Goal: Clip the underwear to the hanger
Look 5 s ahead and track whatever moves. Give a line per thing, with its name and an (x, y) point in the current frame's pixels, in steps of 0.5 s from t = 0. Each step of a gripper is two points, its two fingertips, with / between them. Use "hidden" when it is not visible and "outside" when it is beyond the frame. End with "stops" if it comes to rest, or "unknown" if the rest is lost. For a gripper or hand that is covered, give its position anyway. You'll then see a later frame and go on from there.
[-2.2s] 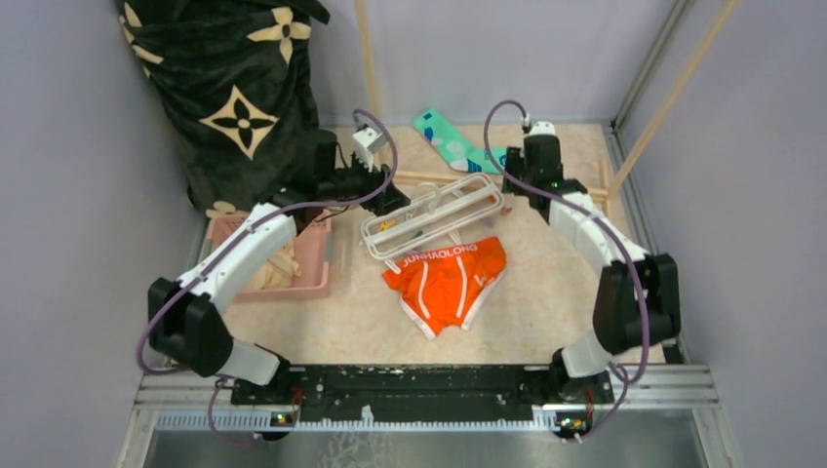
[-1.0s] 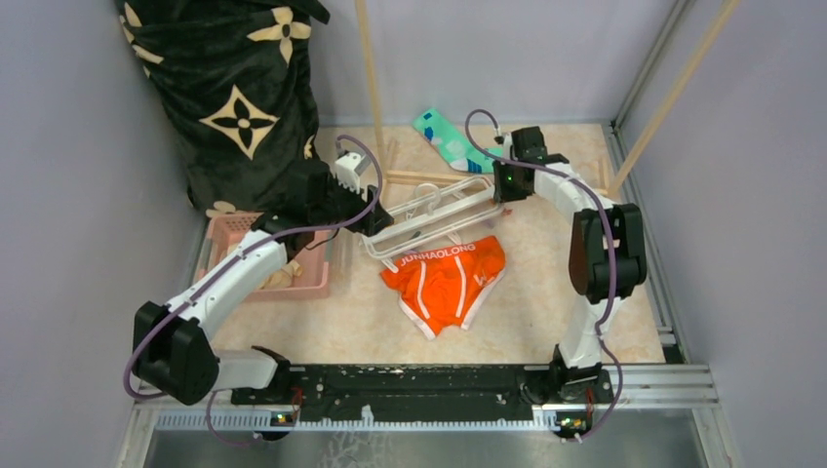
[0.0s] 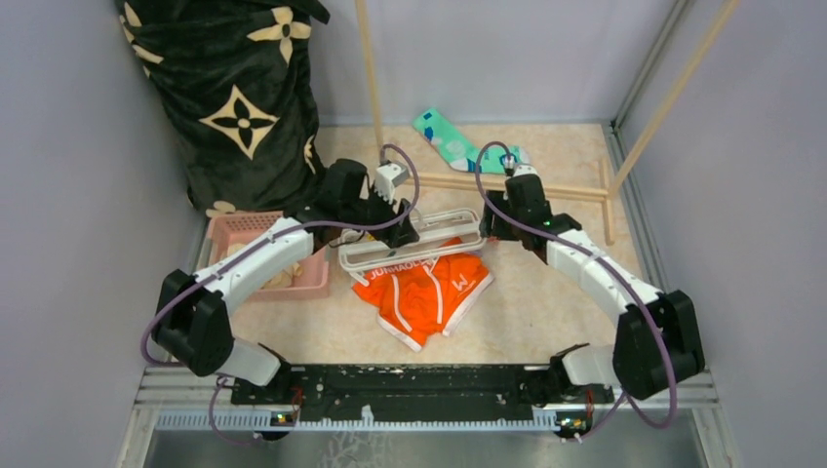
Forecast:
orange underwear: (423, 295) (423, 295) (423, 296) (425, 305) (426, 309) (426, 309) (428, 309) (437, 309) stops
robot's left gripper: (403, 225)/(419, 238) (415, 234)/(431, 250) (416, 248)/(431, 264) (420, 253)/(436, 270) (418, 252)/(434, 269) (420, 248)/(436, 267) (420, 250)/(436, 269) (419, 255)/(435, 273) (417, 259)/(433, 277) (407, 272)/(424, 288) (413, 284)/(429, 297)
robot's right gripper: (481, 227)/(502, 228) (467, 261)/(485, 260) (476, 274)/(477, 274) (482, 303)/(483, 303) (485, 302)/(498, 305) (480, 278)/(494, 282) (480, 282)/(482, 283) (498, 277)/(499, 277) (497, 244)/(514, 246) (480, 200)/(494, 199) (480, 215)/(493, 213)

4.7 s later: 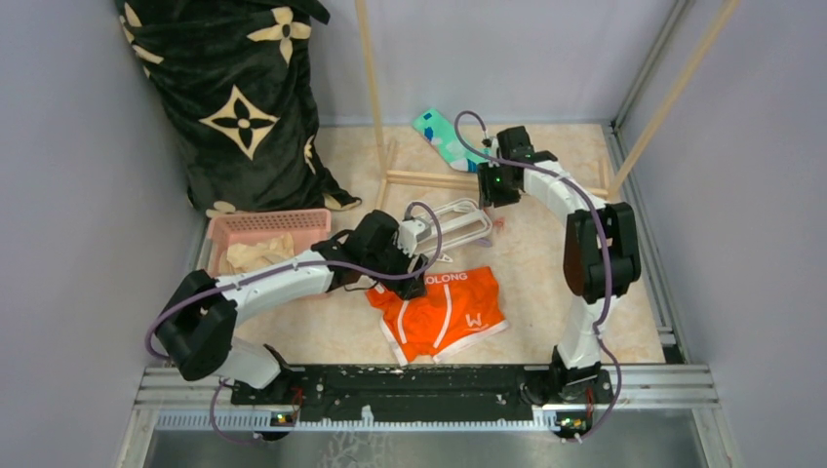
orange underwear: (437, 312) (436, 311) (426, 306) (419, 303) stops
robot's left gripper: (410, 279)/(426, 293) (409, 287)/(426, 300) (402, 271)/(421, 282) (399, 261)/(418, 272) (406, 264)/(423, 275) (402, 245)/(426, 259) (408, 222)/(433, 238) (454, 224)/(457, 256) (462, 244)/(460, 261) (460, 245)/(458, 261) (456, 253)/(455, 259)
robot's right gripper: (480, 207)/(493, 206) (481, 218)/(487, 217) (486, 232)/(491, 231) (484, 240)/(494, 240) (485, 256)/(498, 258) (476, 272)/(487, 275) (484, 256)/(496, 258) (506, 239)/(516, 243) (505, 253)/(516, 257) stops

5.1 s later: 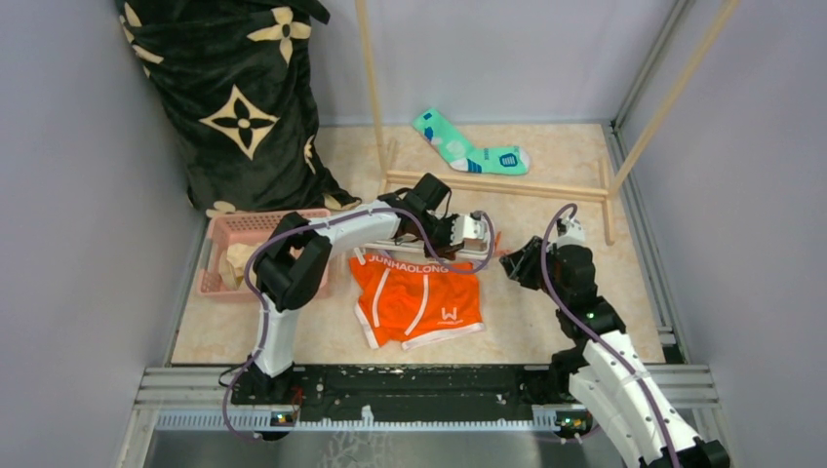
robot's left gripper: (455, 253)/(455, 258) (458, 250)/(457, 255) (459, 244)/(459, 250) (458, 241)/(458, 247) (457, 237)/(457, 243) (456, 236)/(455, 242) stops
robot's right gripper: (502, 258)/(513, 261) (497, 257)/(508, 258) (490, 257)/(501, 256) (478, 254)/(491, 249) (471, 259)/(483, 245) (465, 256)/(476, 241) (459, 248)/(472, 230) (456, 243)/(469, 226) (454, 243)/(465, 227) (454, 238)/(465, 223) (451, 237)/(460, 222)

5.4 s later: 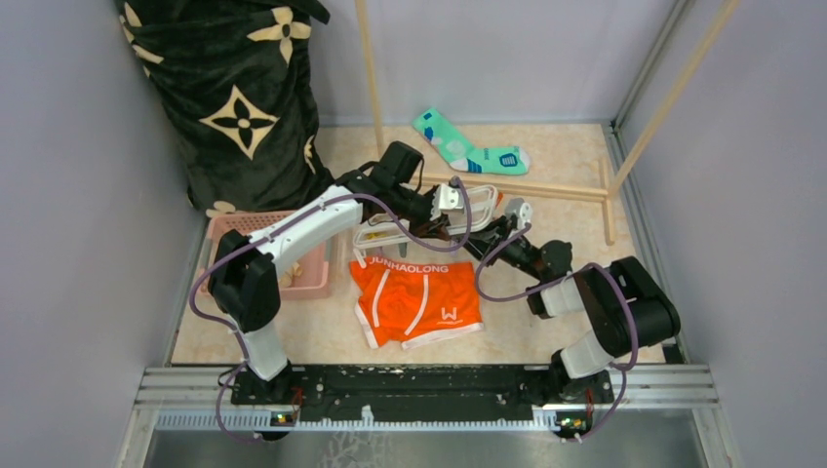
robot's right gripper: (453, 233)/(454, 231) (452, 242)/(460, 228) (450, 256)/(466, 229) (452, 255)/(470, 226) (457, 269)/(475, 240) (461, 278)/(479, 245) (474, 270)/(497, 248) (474, 262)/(497, 254) (469, 265)/(483, 253) (479, 257)/(500, 245) (466, 273)/(482, 250)

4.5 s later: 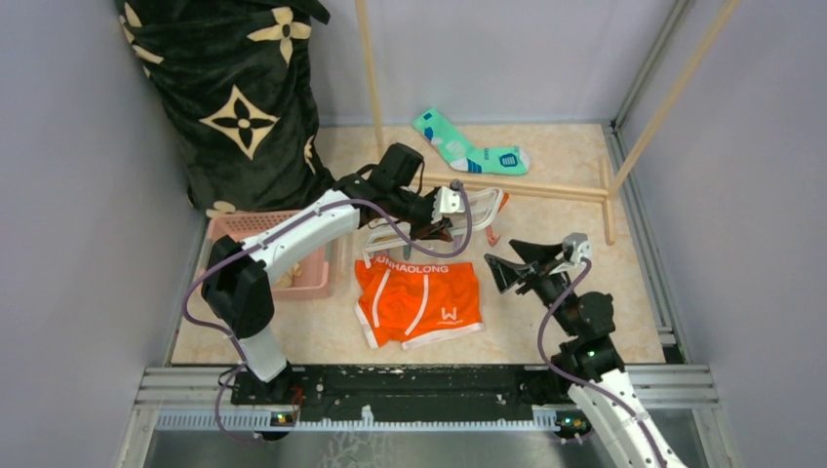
robot's right gripper: (486, 253)/(510, 240) (462, 274)/(478, 252) (473, 245)/(498, 229) (467, 240)/(494, 219) (459, 245)/(483, 220) (453, 246)/(472, 221) (451, 247)/(467, 223) (448, 243)/(463, 220) (449, 236)/(457, 223) (454, 228)/(454, 227) (456, 228)/(456, 227)

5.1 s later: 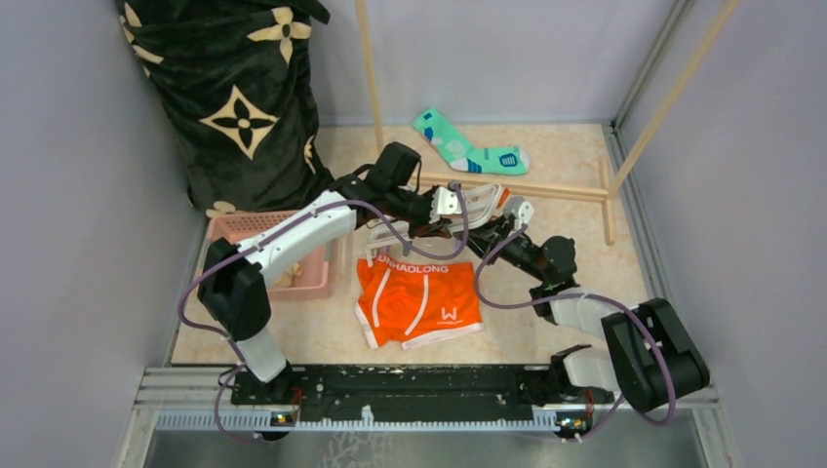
robot's right gripper: (456, 228)/(457, 227) (460, 229)/(460, 228) (460, 231)/(461, 230) (461, 231)/(463, 228) (460, 236)/(469, 226) (460, 241)/(477, 224) (458, 242)/(476, 226) (454, 238)/(471, 223) (452, 237)/(469, 221) (458, 246)/(478, 226) (454, 252)/(474, 232)

